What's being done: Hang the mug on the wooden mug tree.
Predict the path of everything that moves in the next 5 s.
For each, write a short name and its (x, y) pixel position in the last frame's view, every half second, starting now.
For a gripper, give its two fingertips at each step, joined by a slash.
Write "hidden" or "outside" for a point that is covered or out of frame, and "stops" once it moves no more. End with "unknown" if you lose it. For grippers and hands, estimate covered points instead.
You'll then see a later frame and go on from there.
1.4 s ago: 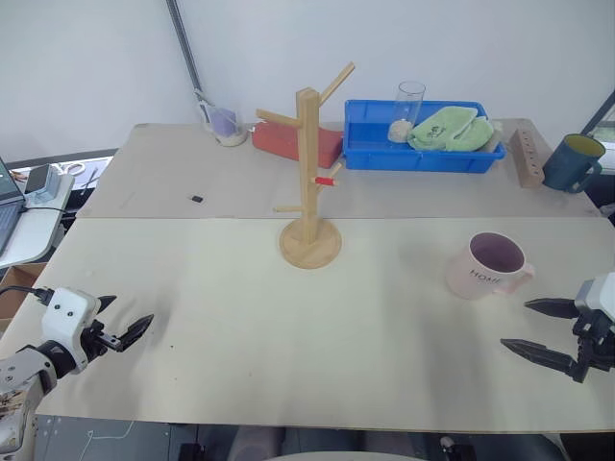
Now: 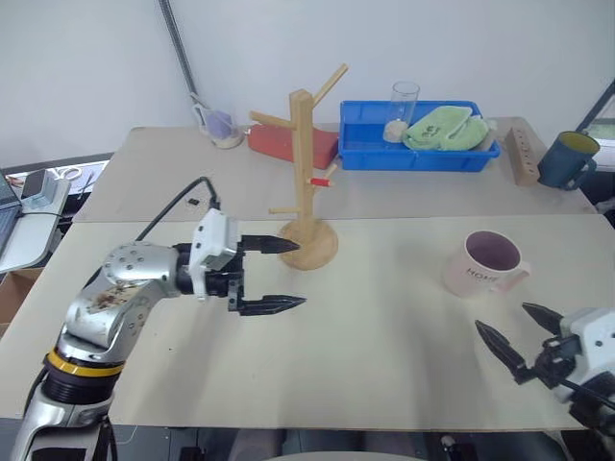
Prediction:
pink HOME mug: (481, 264) (481, 264) (480, 261) (476, 258) (471, 256) (471, 252) (417, 238) (345, 227) (308, 211) (301, 216) (295, 219)
left gripper: (300, 247)/(307, 300) (320, 256)/(324, 310) (326, 259)/(329, 313) (324, 257)/(327, 312) (324, 256)/(327, 311) (321, 250)/(326, 304) (251, 238)/(269, 282) (218, 225)/(242, 266) (214, 224)/(238, 266) (226, 224)/(248, 267) (219, 210)/(245, 252)
right gripper: (522, 304)/(476, 321) (546, 298)/(494, 298) (552, 283)/(499, 279) (543, 278)/(495, 274) (512, 272)/(496, 271) (502, 266)/(495, 268) (448, 217)/(443, 222) (364, 186)/(361, 193) (320, 167)/(319, 173) (311, 173)/(311, 180) (334, 146)/(333, 182)

